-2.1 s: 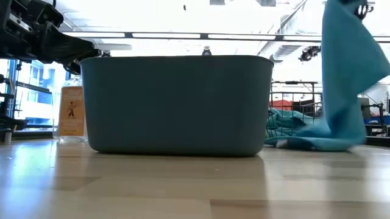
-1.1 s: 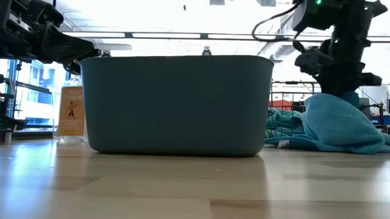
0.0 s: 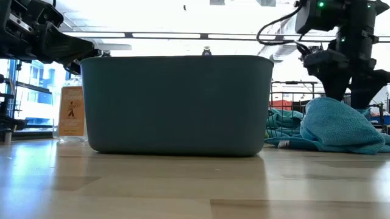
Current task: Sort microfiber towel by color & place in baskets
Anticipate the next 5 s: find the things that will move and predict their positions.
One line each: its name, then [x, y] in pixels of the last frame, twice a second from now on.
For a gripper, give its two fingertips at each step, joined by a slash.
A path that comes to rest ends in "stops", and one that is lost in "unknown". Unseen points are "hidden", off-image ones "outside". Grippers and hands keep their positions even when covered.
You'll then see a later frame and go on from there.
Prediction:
teal microfiber towel: [336, 128] [336, 128] [338, 133] [337, 134] [336, 134] [315, 88] [293, 42] [277, 14] [283, 59] [292, 100] [298, 113]
robot's right gripper: [332, 112]/[354, 117] [305, 97]/[329, 105] [323, 143]/[346, 140] [319, 149]/[343, 146] [333, 153]/[341, 151] [347, 128]/[348, 128] [305, 28]/[305, 28] outside [274, 49]/[275, 49] [286, 102]/[286, 102] [292, 113]/[291, 113]

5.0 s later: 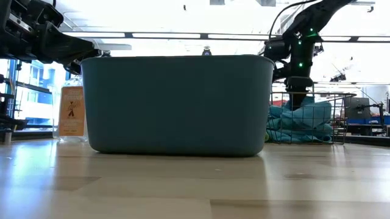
robot's right gripper: [291, 113]/[291, 113] [293, 107]/[294, 107] [275, 80]/[277, 81] [283, 95]/[285, 97] [291, 124]/[292, 124] [277, 95]/[278, 95] [248, 61]/[254, 69] [238, 45]/[243, 57] [310, 13]/[316, 30] outside outside

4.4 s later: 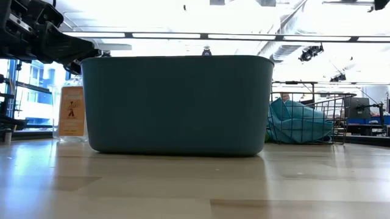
robot's right gripper: outside/[384, 7] outside outside outside outside outside outside outside outside outside outside

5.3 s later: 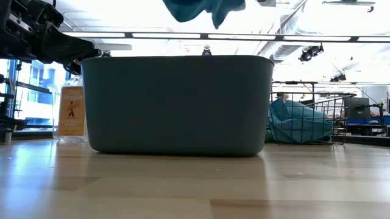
teal microfiber towel: [204, 5] [203, 4] [230, 21] [288, 65] [288, 96] [289, 113] [289, 117] stops
robot's right gripper: outside outside outside [279, 46]/[279, 46] [289, 84]/[289, 84] [287, 111]/[287, 111] [281, 116]/[288, 117] [273, 92]/[287, 95] [253, 62]/[265, 70] [226, 23]/[232, 39] outside/[250, 9]

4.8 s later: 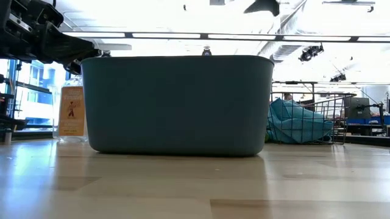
teal microfiber towel: hidden hidden hidden hidden hidden hidden hidden hidden hidden [208, 52] [236, 35]
robot's right gripper: outside/[242, 14] outside/[249, 3] outside/[243, 5] [223, 16]/[231, 32] [215, 82]/[225, 84] [226, 117]/[233, 112] [230, 129]/[236, 123] [231, 125]/[231, 125] [220, 79]/[220, 79] [214, 13]/[214, 13] outside

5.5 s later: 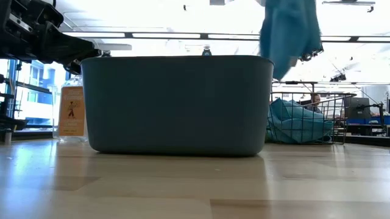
teal microfiber towel: [288, 27] [338, 61] [356, 100] [355, 125] [354, 132] [353, 135] [351, 137] [352, 135] [307, 47] hidden [253, 5]
robot's right gripper: outside outside [345, 46]/[345, 46] [354, 101]/[354, 102] [358, 108]/[349, 113] [373, 119]/[365, 122] [363, 152]/[364, 148] [368, 153]/[368, 153] [303, 51]/[303, 51] outside outside

